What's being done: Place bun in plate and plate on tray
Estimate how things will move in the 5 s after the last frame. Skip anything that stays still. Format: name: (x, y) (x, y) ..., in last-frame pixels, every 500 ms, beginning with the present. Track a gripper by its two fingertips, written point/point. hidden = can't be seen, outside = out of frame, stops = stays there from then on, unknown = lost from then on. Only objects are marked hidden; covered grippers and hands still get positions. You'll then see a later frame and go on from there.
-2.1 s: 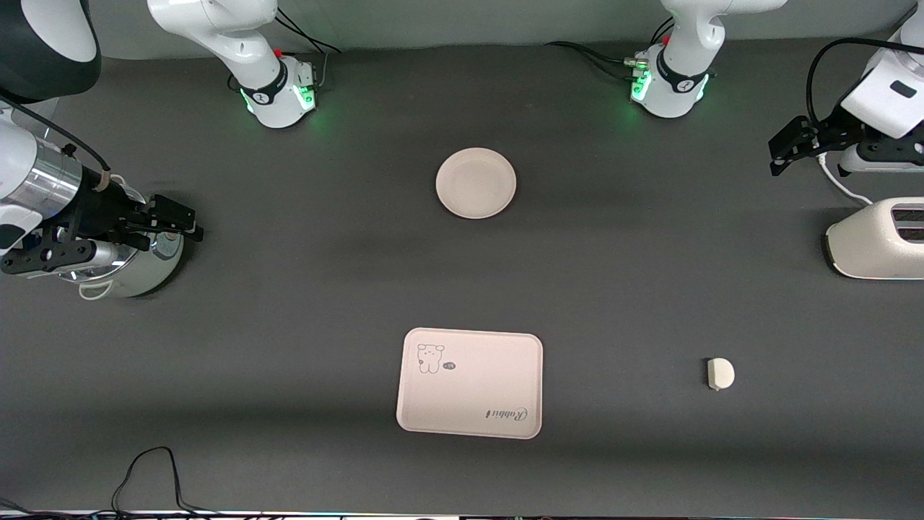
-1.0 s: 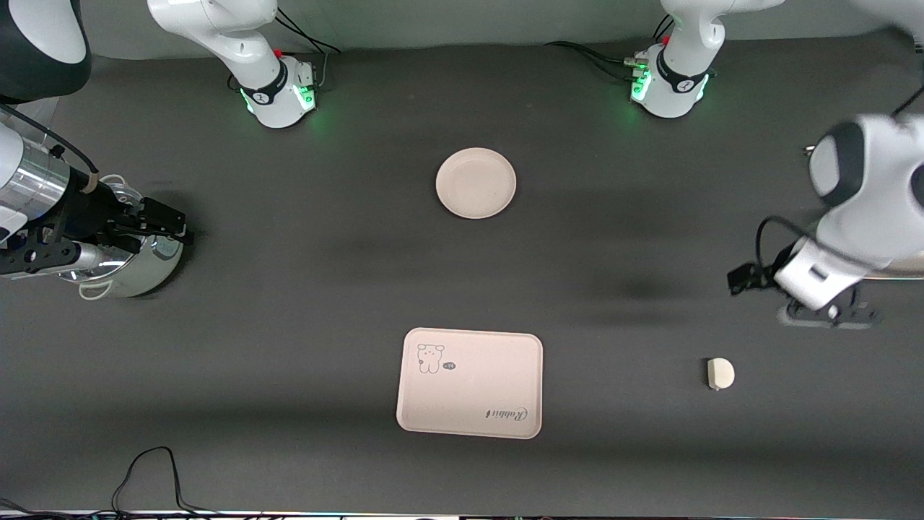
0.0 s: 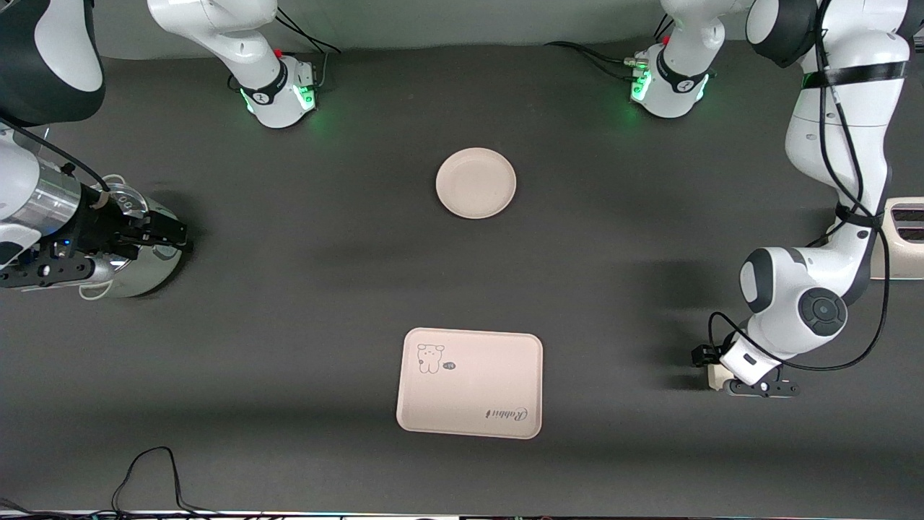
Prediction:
small white bun: (720, 374) (726, 372) (708, 349) (618, 267) (525, 186) (494, 155) (488, 163) (483, 177) stops
robot's left gripper: (699, 363)/(735, 364) (716, 368)/(722, 368) (719, 344)/(722, 344) (616, 253)/(619, 254) (514, 171)/(518, 172) (489, 145)/(492, 145) (487, 156)/(490, 156) (477, 168)/(483, 168) (461, 167)/(494, 169) (468, 187)/(507, 190) (553, 214)/(600, 215)
robot's right gripper: (139, 255)/(189, 249) (155, 241)/(203, 235) (221, 263)/(259, 259) (257, 265)/(291, 263) (289, 228)/(322, 222) (326, 237)/(359, 230) (336, 240)/(367, 233) (332, 236)/(363, 228) (329, 227)/(360, 219) (350, 214)/(380, 205) (397, 196)/(427, 185)

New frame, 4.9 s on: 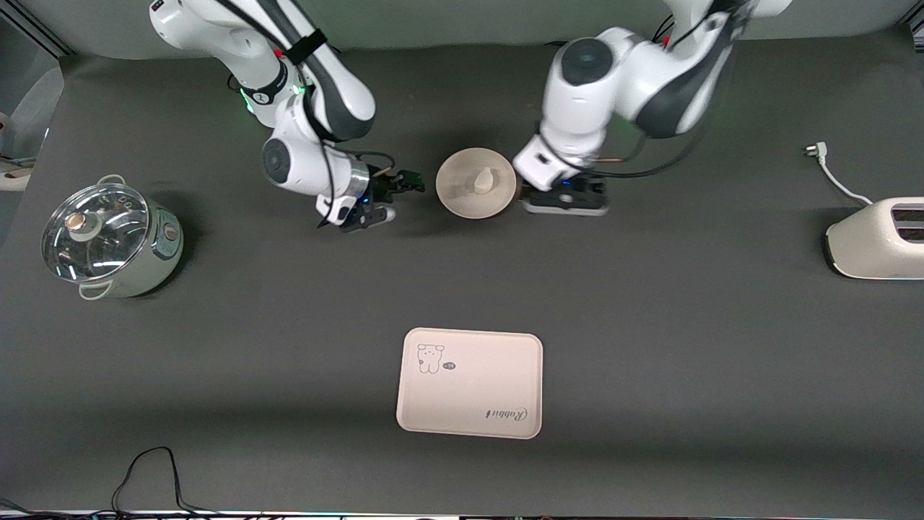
small white bun: (484, 181) (484, 181) (484, 181) (484, 181) (486, 192) (484, 221) (475, 243) (474, 300) (479, 379) (485, 387) (472, 393)
round beige plate: (475, 183) (475, 183) (475, 183) (475, 184) (478, 195) (474, 225) (463, 247) (462, 303) (468, 379) (475, 387) (462, 393)
robot's left gripper: (535, 211)/(581, 213) (703, 211)/(760, 213) (786, 198)/(845, 198) (804, 192)/(866, 191) (806, 204)/(870, 203) (805, 204)/(869, 204) (801, 207)/(864, 207) stops
robot's right gripper: (392, 198)/(422, 188) (414, 194)/(444, 186) (421, 192)/(450, 185) (434, 189)/(448, 186) (441, 193)/(443, 193) (436, 224)/(437, 223) (416, 247)/(418, 246) (408, 300)/(410, 300) (425, 366)/(427, 367) (435, 373)/(437, 373) (424, 377)/(426, 378)

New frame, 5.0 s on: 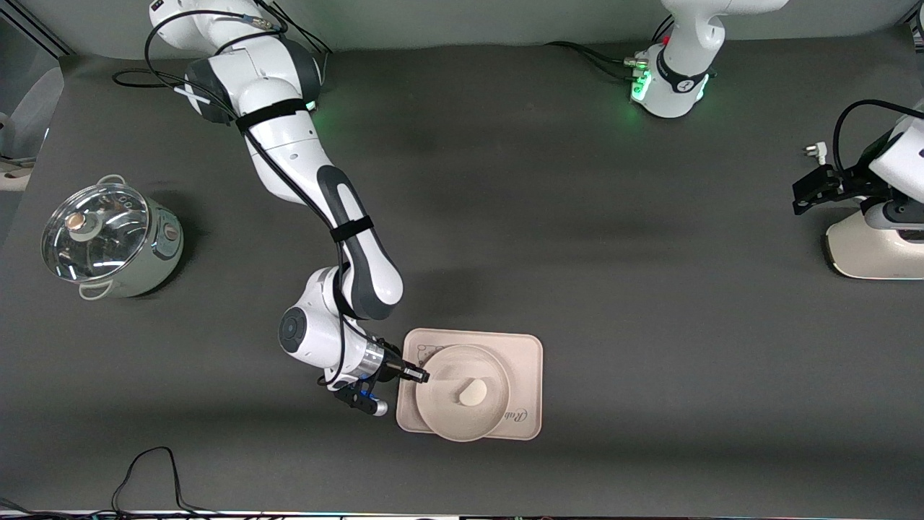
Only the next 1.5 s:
robot's right gripper: (424, 377)/(426, 378) (413, 376)/(433, 383) (328, 364)/(369, 366) (200, 310)/(253, 306)

